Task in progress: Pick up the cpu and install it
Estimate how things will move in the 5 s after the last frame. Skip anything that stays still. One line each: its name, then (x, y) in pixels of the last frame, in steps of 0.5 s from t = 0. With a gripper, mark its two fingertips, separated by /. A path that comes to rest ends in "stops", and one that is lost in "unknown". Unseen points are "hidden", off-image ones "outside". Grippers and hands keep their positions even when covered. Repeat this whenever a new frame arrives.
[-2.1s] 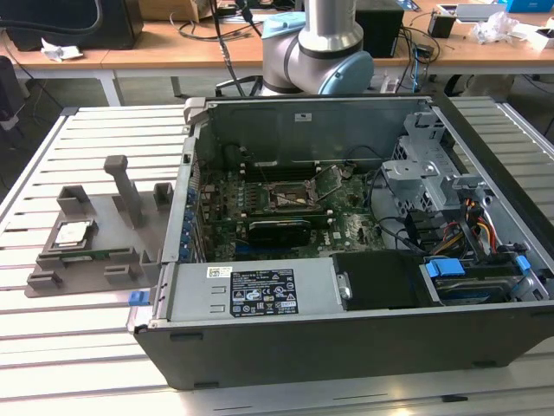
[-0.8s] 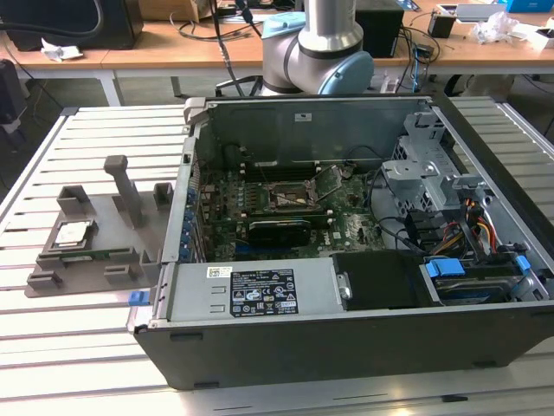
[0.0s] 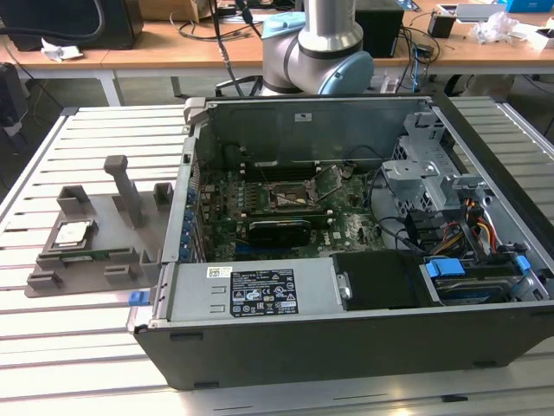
black two-finger robot gripper: (0, 155)/(22, 153) (0, 157)/(22, 155) (0, 159)/(24, 157) (0, 161)/(25, 159) (0, 163)/(26, 161) (0, 165)/(28, 163) (0, 167)/(29, 166) (0, 169)/(30, 167) (0, 171)/(31, 169) stops

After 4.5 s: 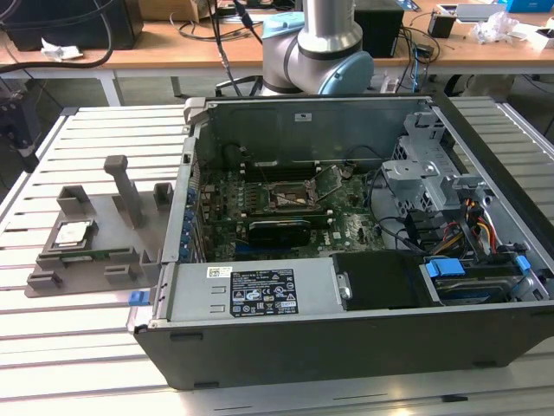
black two-finger robot gripper: (0, 173)/(31, 172) (0, 175)/(32, 174) (0, 177)/(33, 176) (0, 179)/(34, 177) (0, 181)/(35, 179) (0, 183)/(35, 180) (0, 184)/(37, 182) (0, 186)/(38, 183) stops

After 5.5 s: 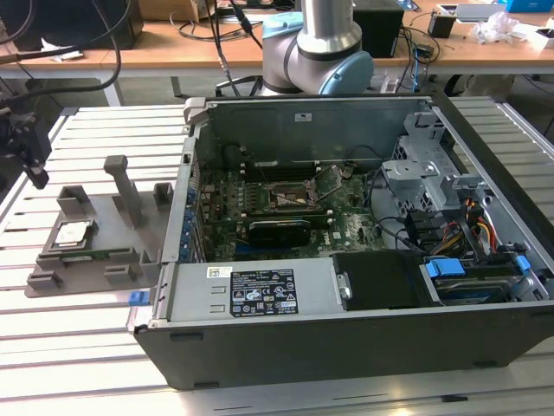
black two-finger robot gripper: (1, 191)/(41, 188) (1, 192)/(42, 189) (2, 193)/(43, 190) (3, 194)/(43, 192) (4, 196)/(44, 193) (4, 197)/(45, 194) (5, 198)/(46, 195) (6, 200)/(46, 196) stops

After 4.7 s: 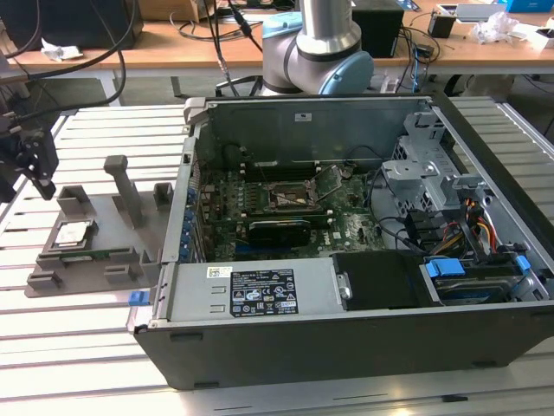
black two-finger robot gripper: (9, 202)/(48, 199) (9, 203)/(49, 200) (10, 205)/(49, 201) (10, 205)/(50, 203) (11, 207)/(51, 203) (12, 207)/(51, 205) (13, 208)/(52, 206) (14, 209)/(53, 207) stops

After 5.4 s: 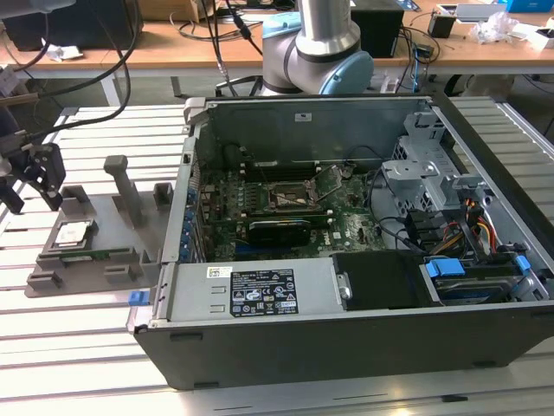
black two-finger robot gripper: (16, 213)/(55, 210) (17, 214)/(56, 211) (18, 215)/(56, 211) (19, 216)/(57, 213) (20, 218)/(59, 215) (21, 219)/(60, 216) (22, 219)/(61, 217) stops

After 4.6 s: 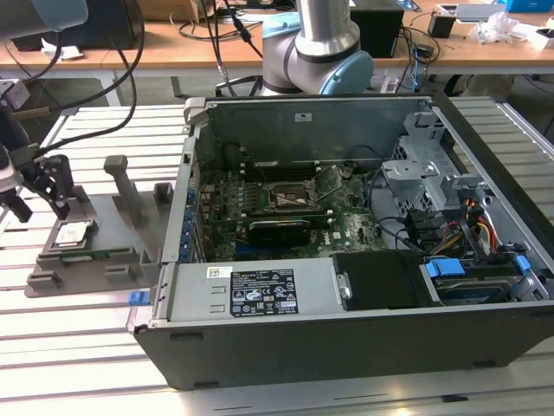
black two-finger robot gripper: (24, 222)/(62, 218) (25, 223)/(63, 219) (26, 223)/(64, 220) (26, 224)/(64, 221) (27, 225)/(65, 222) (28, 226)/(66, 223) (29, 227)/(67, 224) (30, 229)/(67, 225) stops

